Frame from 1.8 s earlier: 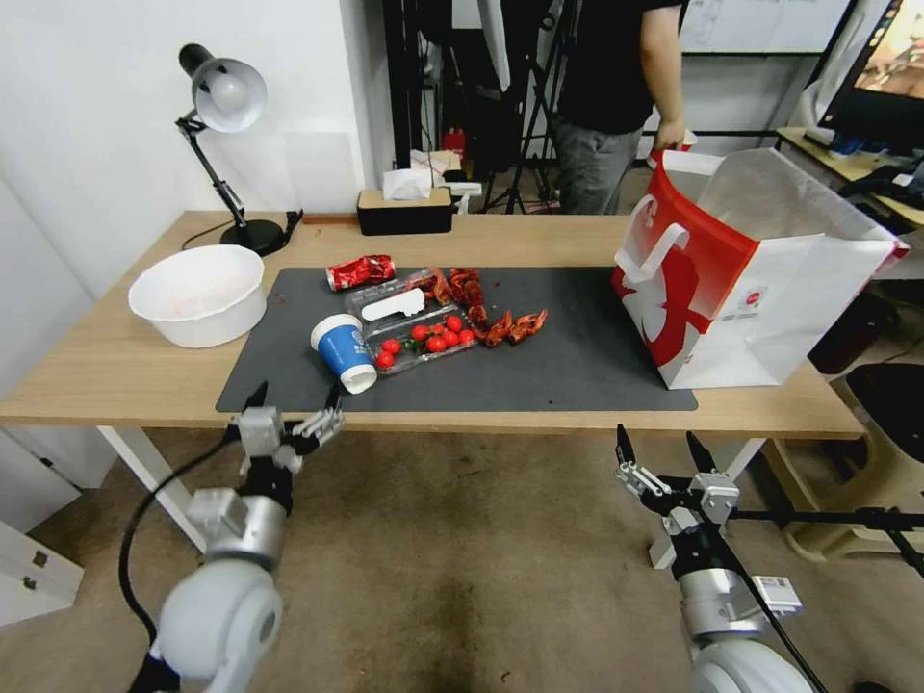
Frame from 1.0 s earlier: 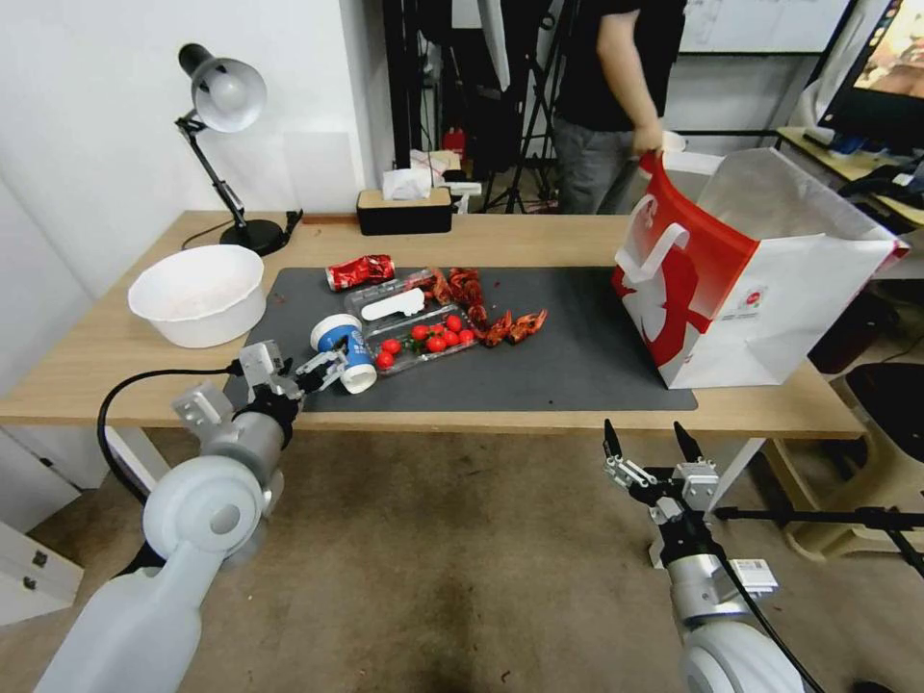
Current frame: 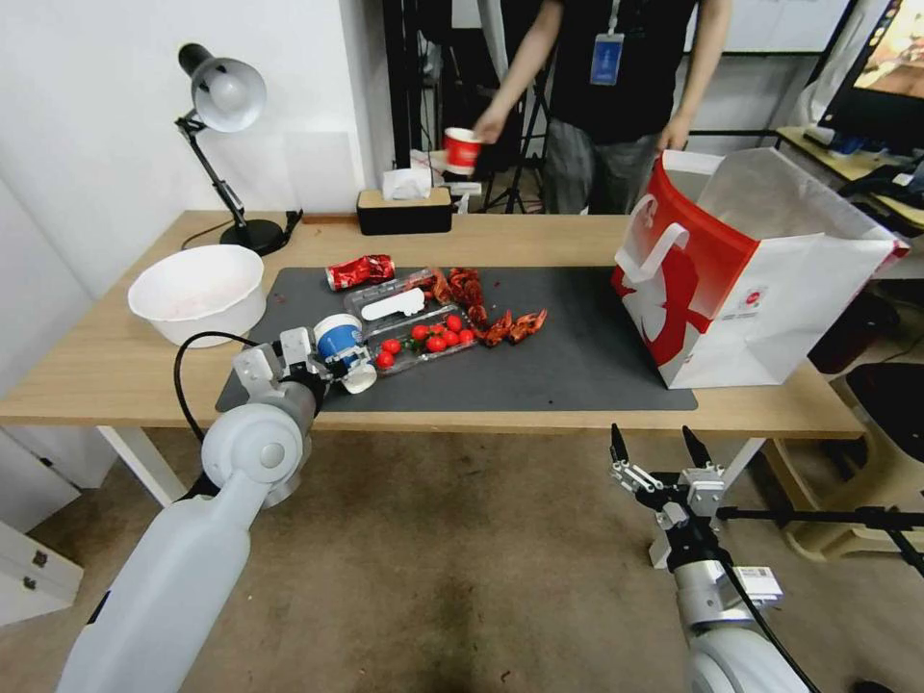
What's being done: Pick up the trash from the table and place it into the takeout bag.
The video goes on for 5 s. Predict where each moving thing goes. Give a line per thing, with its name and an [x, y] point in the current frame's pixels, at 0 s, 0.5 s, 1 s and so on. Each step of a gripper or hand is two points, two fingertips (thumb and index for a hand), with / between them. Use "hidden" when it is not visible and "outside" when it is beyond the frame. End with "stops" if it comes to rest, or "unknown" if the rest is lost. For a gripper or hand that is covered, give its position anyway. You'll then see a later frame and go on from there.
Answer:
blue paper cup: [345, 352] [335, 338] [352, 270] [441, 204] [576, 166] [717, 140] [759, 162] [761, 195] hidden hidden hidden
red paper cup: [462, 150] [428, 149] hidden hidden hidden hidden hidden hidden hidden hidden hidden
hand on the left: [478, 134]/[481, 146] [441, 137]/[446, 148] [484, 157]/[483, 167] [577, 181]/[568, 189] outside outside outside outside outside outside outside
hand on the right: [661, 146]/[668, 154] [649, 142]/[655, 153] [638, 139]/[642, 150] [643, 129]/[645, 138] outside outside [767, 134]/[772, 143] [768, 131]/[774, 140] [772, 123]/[783, 132] [765, 126]/[774, 134] [756, 133]/[765, 141]
robot's left gripper: [313, 361]/[366, 343] [317, 358]/[354, 345] [350, 274]/[358, 273] [442, 210]/[442, 210] [585, 171]/[585, 172] [700, 147]/[700, 147] [750, 174]/[753, 177] [731, 163]/[766, 191] [595, 140]/[663, 169] [420, 204]/[484, 218] [338, 276]/[403, 279]

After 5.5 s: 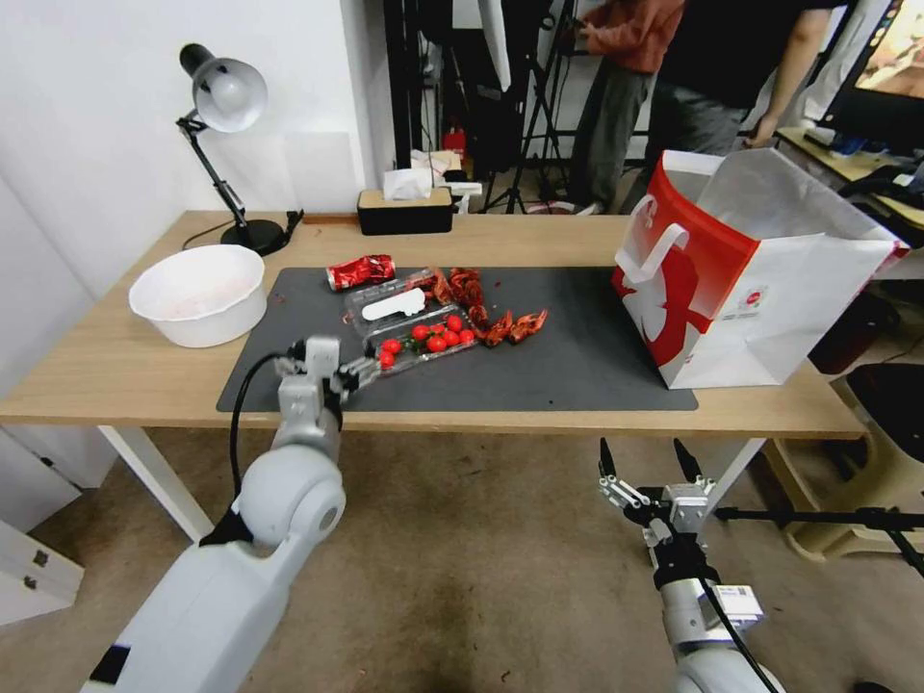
crushed red can: [361, 271] [361, 271] [361, 271] [361, 271] [361, 271] [361, 271] [361, 271] [361, 271] [361, 271] [359, 270] [401, 235]
hand on the right: [748, 140]/[755, 147] [751, 121]/[756, 130] outside outside outside outside outside outside outside outside outside
robot's left gripper: [304, 342]/[369, 343] [283, 365]/[351, 362] [280, 380]/[348, 375] [305, 355]/[368, 350] [329, 254]/[388, 263] [348, 212]/[401, 230] [376, 208]/[417, 240] [345, 227]/[375, 264] [343, 238]/[373, 275] [348, 256]/[366, 278] [353, 266]/[360, 274]
robot's right gripper: [676, 439]/[605, 438] [673, 438]/[602, 438] [671, 438]/[600, 438] [673, 438]/[602, 438] [675, 438]/[603, 436] [682, 439]/[610, 436] [687, 443]/[614, 439] stops

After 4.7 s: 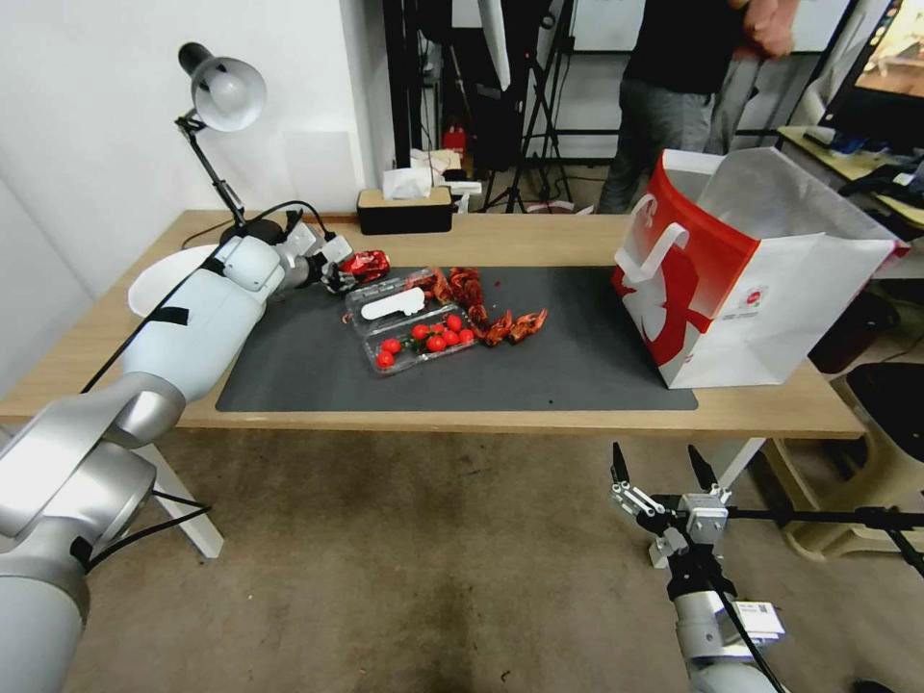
crushed red can: [358, 269] [430, 212] [534, 157] [733, 115] [749, 170] hidden hidden hidden hidden hidden hidden
robot's left gripper: [352, 262]/[362, 275] [353, 266]/[360, 274] [389, 228]/[397, 237] [623, 118]/[633, 131] [749, 162]/[758, 177] [729, 171]/[749, 205] [675, 153]/[714, 212] [560, 129]/[617, 163] [374, 234]/[435, 243] [309, 315]/[372, 320] [268, 398]/[335, 398]
robot's right gripper: [691, 445]/[618, 443] [691, 446]/[618, 444] [690, 446]/[618, 443] [696, 447]/[622, 443] [698, 449]/[624, 443] [698, 451]/[624, 446] [698, 452]/[624, 446] [692, 448]/[618, 444] [684, 445]/[611, 442] [686, 442]/[612, 441] [673, 432]/[601, 437]

